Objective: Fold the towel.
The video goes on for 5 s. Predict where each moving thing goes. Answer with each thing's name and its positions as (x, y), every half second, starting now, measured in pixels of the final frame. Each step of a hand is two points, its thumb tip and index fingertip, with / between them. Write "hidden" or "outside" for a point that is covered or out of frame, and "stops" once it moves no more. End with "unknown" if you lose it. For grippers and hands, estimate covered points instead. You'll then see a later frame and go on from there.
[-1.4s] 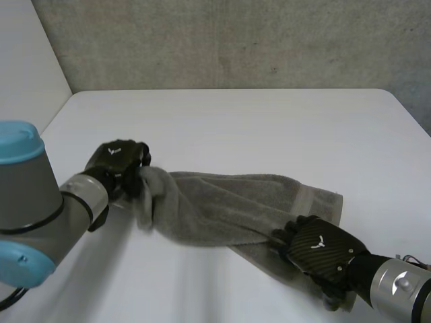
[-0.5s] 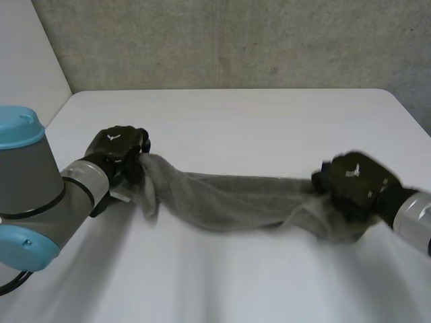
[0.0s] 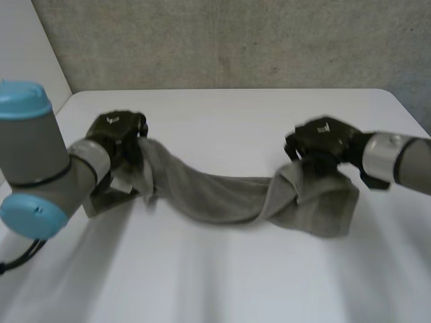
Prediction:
gray towel: (226, 194) (221, 189) (216, 185) (214, 183) (213, 183) (212, 184) (213, 184) (214, 184) (214, 180) (215, 174) (215, 132)
left robot hand: (135, 161)/(143, 140) (127, 169)/(136, 149) (119, 176)/(129, 157) (116, 187)/(128, 165) (117, 201)/(132, 173) (118, 215)/(135, 180) (126, 209)/(140, 183) (126, 202)/(136, 182) (112, 188)/(120, 168) (95, 166)/(103, 146) (84, 96)/(94, 80)
right robot hand: (315, 171)/(294, 159) (319, 184)/(296, 171) (323, 197)/(298, 183) (320, 204)/(295, 190) (312, 207)/(289, 193) (305, 209)/(283, 196) (303, 212)/(282, 199) (302, 213)/(282, 201) (309, 199)/(289, 185) (333, 167)/(313, 154) (349, 94)/(332, 82)

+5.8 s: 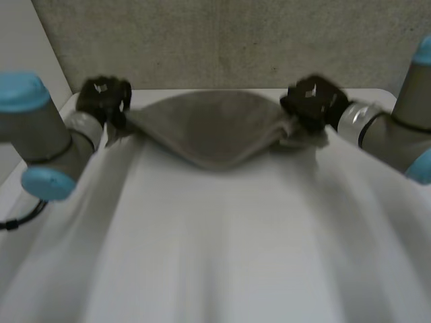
gray towel: (215, 127) (221, 149) (227, 172) (227, 171) (227, 169) (228, 168) (231, 167) (230, 173) (229, 184) stops
left robot hand: (119, 127)/(126, 112) (113, 155)/(122, 139) (106, 184)/(117, 167) (106, 184)/(117, 167) (105, 184)/(116, 168) (105, 185)/(116, 168) (105, 186)/(117, 169) (92, 196)/(106, 176) (89, 193)/(104, 173) (100, 181)/(113, 154) (108, 171)/(122, 131)
right robot hand: (310, 128)/(289, 114) (326, 176)/(295, 146) (342, 224)/(301, 178) (333, 221)/(301, 175) (331, 210)/(308, 174) (342, 204)/(324, 183) (364, 213)/(345, 192) (391, 211)/(368, 190) (397, 189)/(372, 171) (385, 170)/(361, 150) (369, 164)/(345, 135)

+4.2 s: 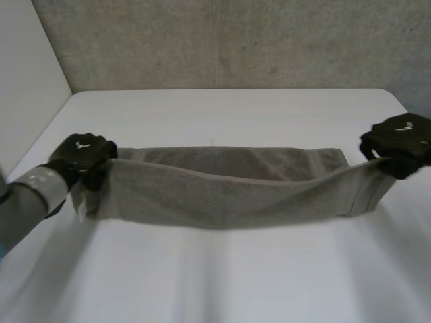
gray towel: (229, 187) (228, 184) (227, 181) (232, 180) (246, 181) (259, 183) (279, 184) (249, 189) (250, 190) (240, 191) (223, 194)
left robot hand: (94, 187)/(108, 168) (103, 177)/(117, 145) (112, 167)/(125, 121) (120, 167)/(133, 111) (126, 182)/(139, 119) (132, 196)/(145, 128) (133, 198)/(146, 129) (133, 201)/(147, 131) (136, 203)/(150, 134) (142, 195)/(157, 125) (150, 180)/(166, 108)
right robot hand: (395, 174)/(370, 159) (379, 168)/(354, 144) (362, 161)/(338, 129) (363, 163)/(340, 129) (389, 178)/(369, 152) (414, 192)/(399, 176) (284, 147)/(257, 118) (251, 205)/(209, 168) (309, 209)/(280, 181) (298, 205)/(270, 169) (242, 194)/(205, 139)

